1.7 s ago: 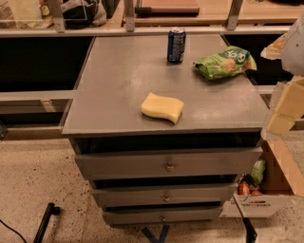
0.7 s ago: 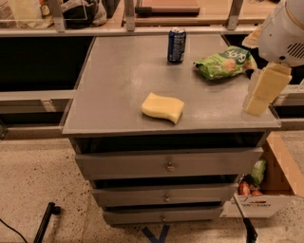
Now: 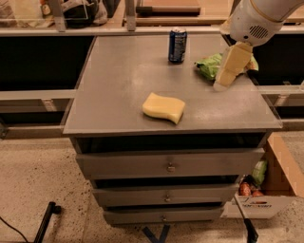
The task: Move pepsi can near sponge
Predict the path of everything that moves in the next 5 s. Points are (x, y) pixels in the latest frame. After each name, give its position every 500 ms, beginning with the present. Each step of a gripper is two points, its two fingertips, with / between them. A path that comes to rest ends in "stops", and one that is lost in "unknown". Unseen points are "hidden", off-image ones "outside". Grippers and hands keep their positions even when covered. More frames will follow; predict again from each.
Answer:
robot gripper: (218, 89)/(221, 30) (204, 75)/(213, 26) (190, 61)/(206, 22) (186, 58)/(204, 21) (182, 56)/(198, 24) (180, 53)/(194, 25) (177, 51)/(189, 27) (174, 51)/(186, 28) (171, 51)/(183, 29) (167, 51)/(178, 31) (162, 48)/(172, 33)

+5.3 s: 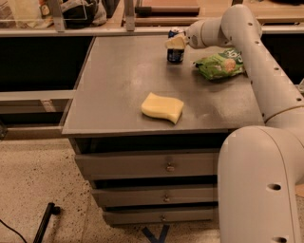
blue pepsi can: (176, 46) (176, 45) (177, 44) (183, 41) (186, 47) (186, 56) (181, 66) (175, 68) (171, 71) (168, 74) (167, 76)
robot gripper: (166, 45)/(170, 37) (165, 43)/(170, 35) (167, 42)/(171, 34) (173, 38)/(177, 29) (176, 44)/(181, 34) (175, 54)/(181, 42) (171, 65)/(176, 53) (165, 67)/(170, 54) (161, 71)/(166, 58) (158, 76)/(163, 61) (157, 79)/(161, 64)

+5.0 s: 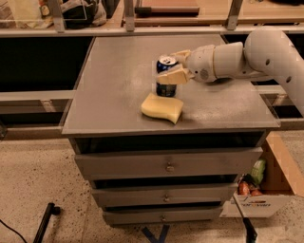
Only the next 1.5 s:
robot gripper: (157, 79)/(161, 64) (160, 91)/(173, 54) (172, 91)/(190, 48) (183, 87)/(202, 46)

